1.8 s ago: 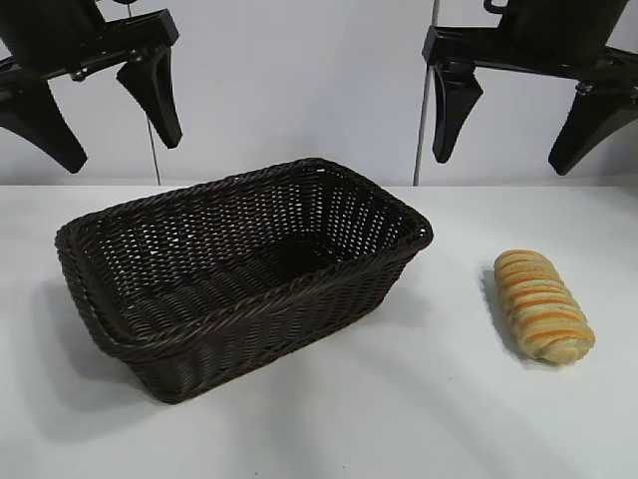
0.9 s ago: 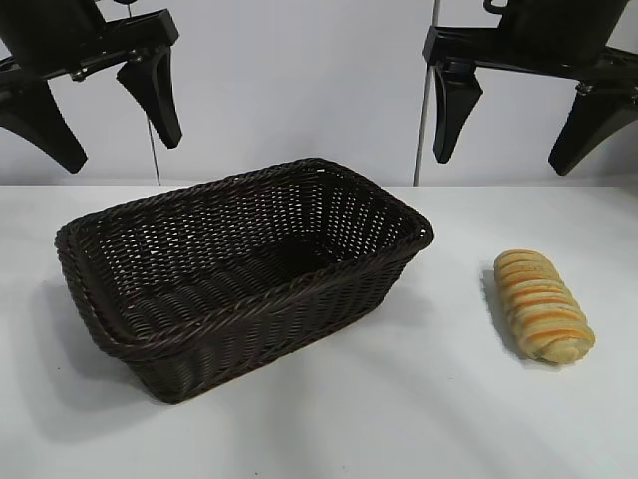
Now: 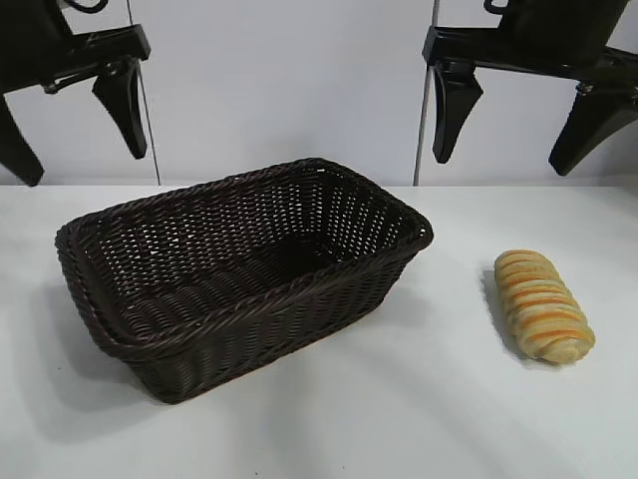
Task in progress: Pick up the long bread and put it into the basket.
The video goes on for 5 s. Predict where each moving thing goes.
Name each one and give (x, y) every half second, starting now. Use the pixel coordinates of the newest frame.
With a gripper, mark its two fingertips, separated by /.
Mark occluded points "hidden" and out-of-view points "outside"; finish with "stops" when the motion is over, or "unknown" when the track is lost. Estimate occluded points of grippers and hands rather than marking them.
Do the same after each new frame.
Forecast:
dark wicker basket: (242, 276) (242, 276) (244, 276) (250, 282) (243, 289) (244, 249) (256, 249) (268, 284) (273, 296) stops
left gripper: (34, 184)/(141, 156) (37, 268)/(142, 229) (46, 335)/(140, 294) (77, 336)/(125, 322) (89, 318)/(111, 315) (100, 272)/(121, 267) (117, 263)/(138, 257) (134, 288)/(155, 283) (121, 281)/(163, 272) (93, 256)/(168, 241) (60, 206)/(159, 185)

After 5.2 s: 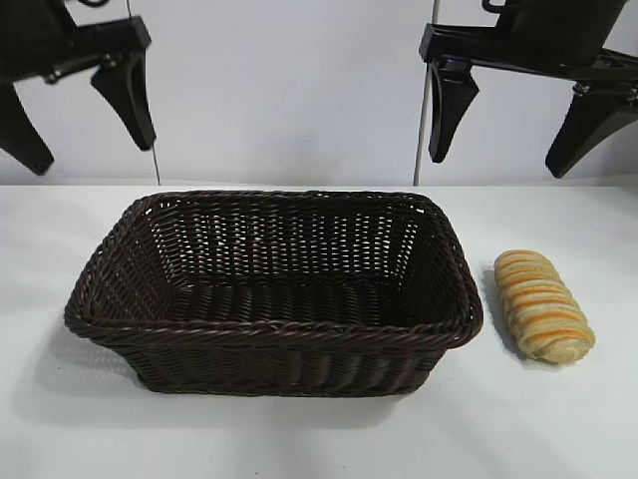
left gripper: (44, 172)/(149, 148) (20, 161)/(131, 136) (31, 162)/(142, 129) (42, 158)/(151, 120) stops
right gripper: (436, 162)/(554, 176) (436, 162)/(554, 176) (436, 162)/(554, 176) (437, 163)/(555, 177) (437, 163)/(555, 177) (466, 176)/(588, 177) (529, 161)/(610, 163) (593, 145)/(632, 149) (588, 194)/(636, 198) (556, 267)/(636, 271) (514, 298)/(620, 303)

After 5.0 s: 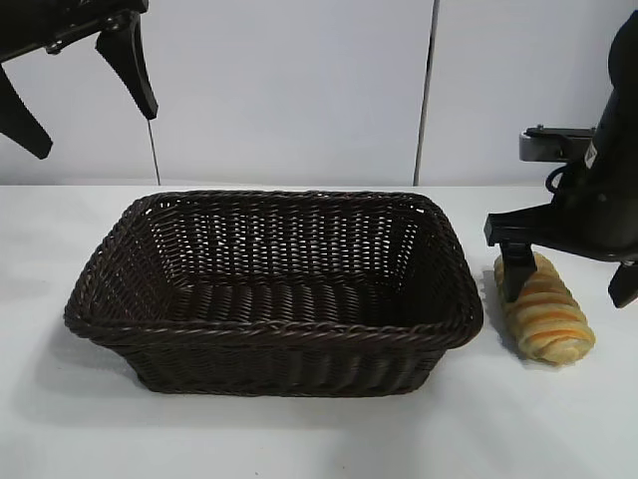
long striped bread: (542, 306) (542, 305) (556, 227) (519, 155) (448, 119) (378, 141) (307, 218) (299, 267) (301, 284) stops
right gripper: (510, 300)/(618, 305) (532, 309)/(569, 309) (548, 231)/(580, 228) (518, 161)/(545, 152) (458, 130)/(477, 119) (395, 153)/(410, 142) (326, 228)/(340, 216) (316, 276)/(330, 263) (314, 298)/(335, 276) (326, 277)/(369, 249) (355, 225)/(428, 203)

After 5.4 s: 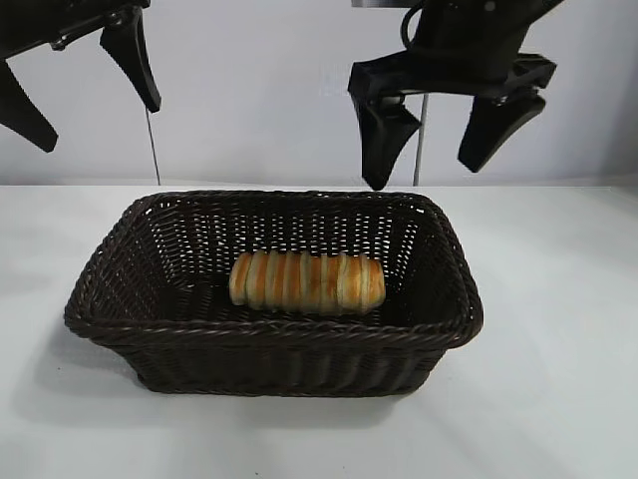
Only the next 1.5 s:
right gripper: (376, 189)/(470, 170) (392, 175)/(496, 163) (408, 161)/(523, 157) (417, 153)/(538, 154)

